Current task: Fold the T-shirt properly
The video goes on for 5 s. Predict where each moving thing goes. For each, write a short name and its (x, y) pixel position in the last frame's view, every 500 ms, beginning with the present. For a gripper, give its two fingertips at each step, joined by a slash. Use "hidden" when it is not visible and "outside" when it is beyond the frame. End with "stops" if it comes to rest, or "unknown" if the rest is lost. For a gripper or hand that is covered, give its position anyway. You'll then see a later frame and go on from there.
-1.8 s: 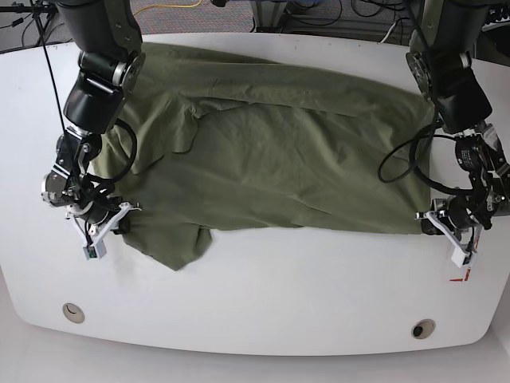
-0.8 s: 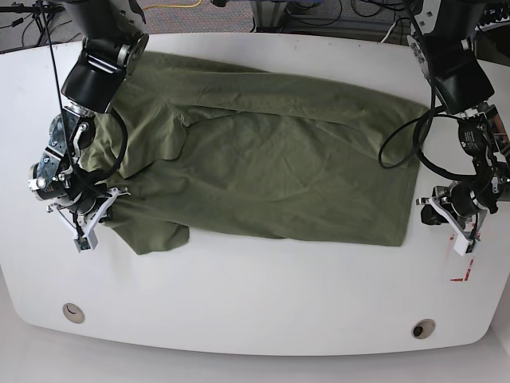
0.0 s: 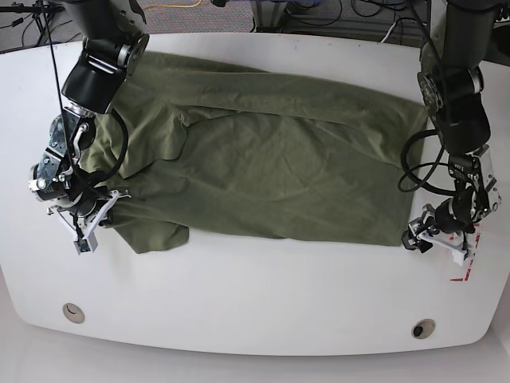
olive green T-shirt: (249, 156) (249, 156) (249, 156) (249, 156) (249, 157) (252, 159) (253, 159) (255, 156) (257, 145) (259, 133) (257, 127)
robot's left gripper: (428, 237)/(410, 248) (417, 237)/(400, 250) (398, 240)/(379, 250) (389, 239)/(388, 240) (393, 250)/(392, 250) (400, 256)/(398, 256) (413, 251)/(412, 251) (418, 242)/(417, 243) (421, 224)/(420, 224) (427, 212)/(426, 212) (428, 191)/(427, 191)
robot's right gripper: (109, 222)/(107, 223) (111, 222)/(109, 223) (112, 222)/(110, 223) (112, 224)/(110, 224) (112, 224)/(110, 224) (112, 225)/(110, 225) (104, 226)/(102, 226) (89, 221)/(87, 221) (90, 193)/(88, 194) (98, 161)/(96, 161) (104, 138)/(102, 138)

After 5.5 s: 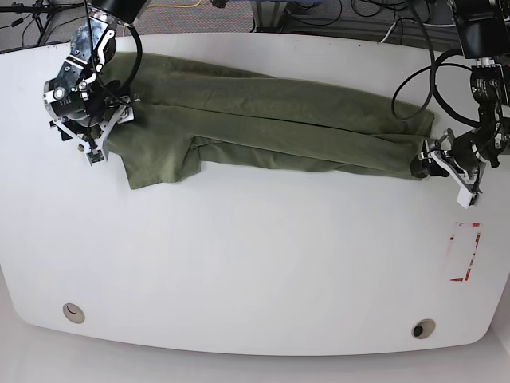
robot's left gripper: (435, 179)/(416, 179) (439, 213)/(416, 211) (439, 218)/(416, 216) (439, 213)/(416, 211) (439, 213)/(416, 211) (439, 213)/(416, 211) (438, 205)/(416, 205) (438, 202)/(416, 202) (438, 204)/(416, 204) (438, 205)/(416, 204) (411, 196)/(390, 195)
robot's right gripper: (123, 123)/(93, 130) (125, 161)/(89, 165) (140, 180)/(109, 180) (148, 182)/(119, 181) (156, 179)/(137, 180) (146, 178)/(145, 178) (147, 176)/(146, 176) (163, 141)/(163, 141) (184, 116)/(183, 116) (195, 93)/(174, 112) (162, 117)/(144, 128)

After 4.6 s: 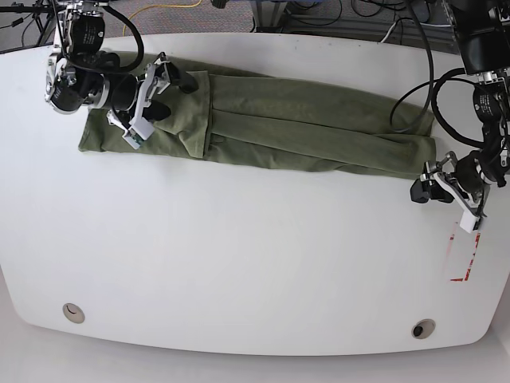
olive green T-shirt: (247, 117) (247, 117) (247, 117) (250, 127) (252, 136) (254, 144) stops
robot's left gripper: (438, 204)/(416, 204) (406, 188)/(385, 187) (397, 163)/(386, 162) (396, 154)/(385, 153) (396, 148)/(382, 147) (415, 179)/(397, 181) (443, 165)/(426, 175) (451, 151)/(435, 163) (437, 145)/(417, 154) (419, 151)/(398, 158) (401, 146)/(398, 147)
robot's right gripper: (193, 93)/(169, 115) (156, 115)/(146, 121) (135, 115)/(134, 115) (138, 138)/(136, 138) (137, 158)/(136, 159) stops

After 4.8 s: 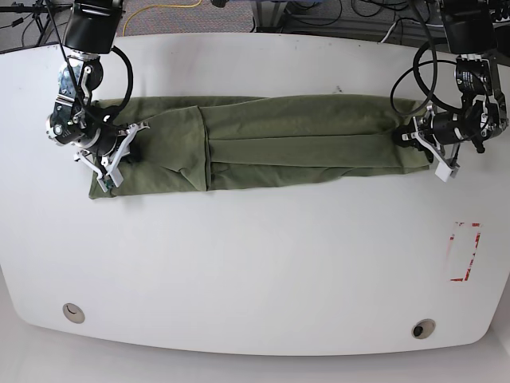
olive green T-shirt: (253, 143) (245, 145) (234, 146) (220, 146) (211, 146) (209, 147) (208, 147) (207, 146) (206, 145) stops
robot's left gripper: (404, 147)/(398, 148) (393, 162)/(391, 162) (346, 164)/(343, 163) (309, 170)/(306, 169) (286, 170)/(283, 169) (282, 175)/(279, 174) (278, 176)/(269, 171) (259, 184)/(243, 170) (324, 207)/(308, 192) (328, 180)/(309, 162) (308, 143)/(291, 123)

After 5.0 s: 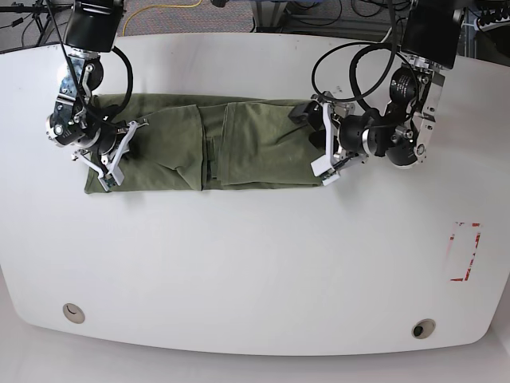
robot's left gripper: (308, 143)/(291, 123) (274, 121)/(263, 95) (279, 149)/(271, 121) (313, 146)/(301, 120) (302, 106)/(293, 80) (301, 100)/(294, 72) (332, 150)/(318, 125) (326, 135)/(312, 112) (307, 111)/(296, 86) (301, 104)/(293, 76) (283, 83)/(281, 53)

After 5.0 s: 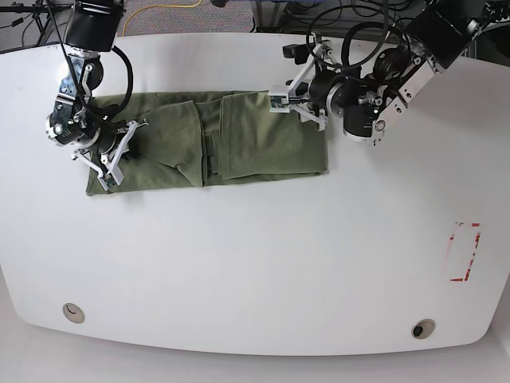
olive green T-shirt: (206, 139) (206, 139) (206, 139) (210, 140) (209, 142) (209, 144) (214, 147) (221, 147) stops
robot's left gripper: (283, 83)/(281, 53) (295, 138)/(289, 107) (326, 164)/(310, 143) (316, 137)/(314, 134) (320, 138)/(318, 135) (320, 150)/(317, 148) (332, 157)/(330, 154) (340, 156)/(338, 153) stops
robot's right gripper: (133, 155)/(132, 156) (133, 155)/(132, 156) (135, 155)/(133, 156) (139, 156)/(138, 157) (140, 157)/(138, 158) (131, 171)/(113, 177) (91, 182)/(54, 175) (106, 174)/(81, 160) (113, 163)/(91, 149) (127, 157)/(103, 146) (141, 160)/(120, 151)

